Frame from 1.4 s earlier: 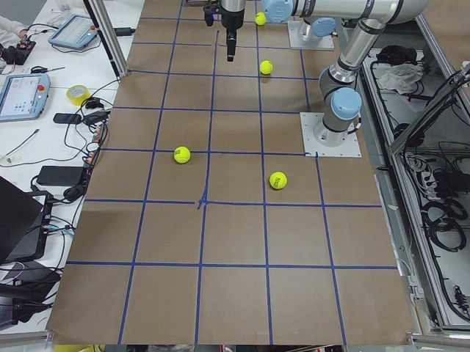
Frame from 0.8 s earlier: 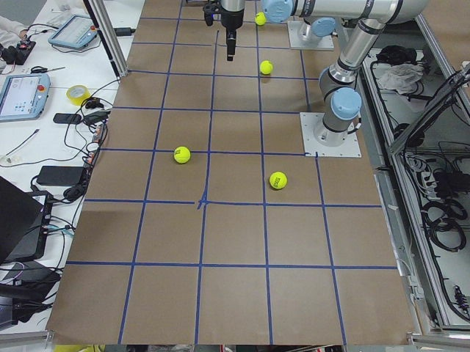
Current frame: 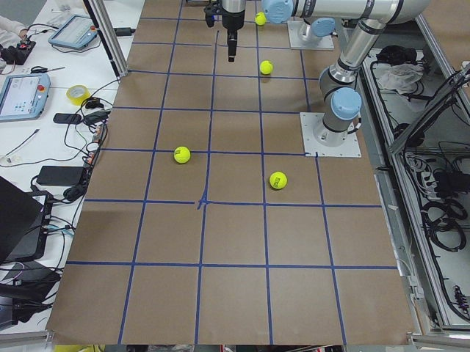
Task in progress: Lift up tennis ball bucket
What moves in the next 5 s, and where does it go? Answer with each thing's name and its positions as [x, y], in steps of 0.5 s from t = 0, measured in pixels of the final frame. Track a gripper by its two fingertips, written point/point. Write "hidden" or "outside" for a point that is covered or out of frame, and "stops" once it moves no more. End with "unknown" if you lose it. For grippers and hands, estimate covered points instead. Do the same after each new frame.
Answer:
white and blue tennis ball can: hidden hidden hidden hidden hidden hidden hidden hidden hidden [188, 2] [186, 21]
robot's right gripper: outside outside outside outside outside outside [201, 2]/outside [202, 3]/outside [201, 1]/outside [191, 8]/[189, 2] [185, 28]/[181, 21]

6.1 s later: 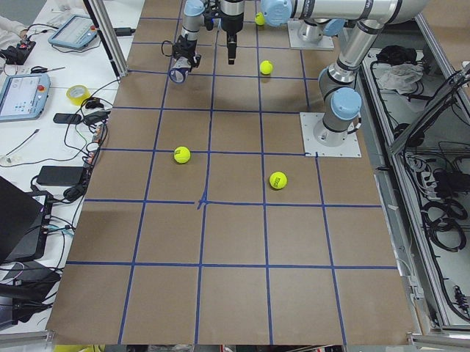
white and blue tennis ball can: [181, 69] [183, 75] [185, 81] [188, 87] stops
robot's left gripper: [231, 65]/[230, 50] [231, 68]/[230, 53] [228, 74]/[226, 58] [226, 76]/[224, 60] [202, 80]/[201, 63] [185, 90]/[185, 71] [180, 99]/[181, 81] [183, 105]/[183, 87] [185, 104]/[184, 86] [187, 104]/[185, 86] [189, 100]/[186, 85]
robot's right gripper: [190, 73]/[178, 68] [196, 85]/[182, 81] [196, 90]/[181, 86] [196, 70]/[179, 65] [192, 17]/[175, 7] outside outside outside stops

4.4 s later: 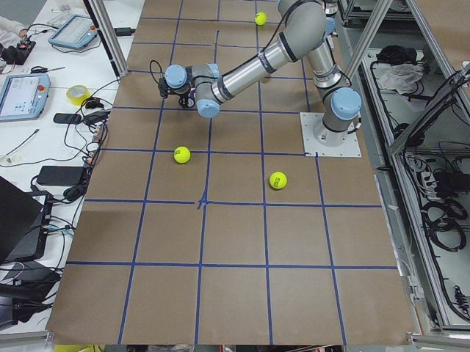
white and blue tennis ball can: [188, 87] [188, 87] [188, 86] [185, 84] [181, 81] [180, 78] [179, 74] [181, 74] stops
robot's left gripper: [186, 104]/[185, 86] [188, 101]/[185, 84] [189, 94]/[188, 90] [181, 86]/[181, 86] [174, 71]/[174, 71] [174, 60]/[174, 60] [175, 59]/[175, 59] [181, 63]/[181, 63] [182, 65]/[183, 62] [184, 59]/[187, 46] [189, 47]/[192, 33]

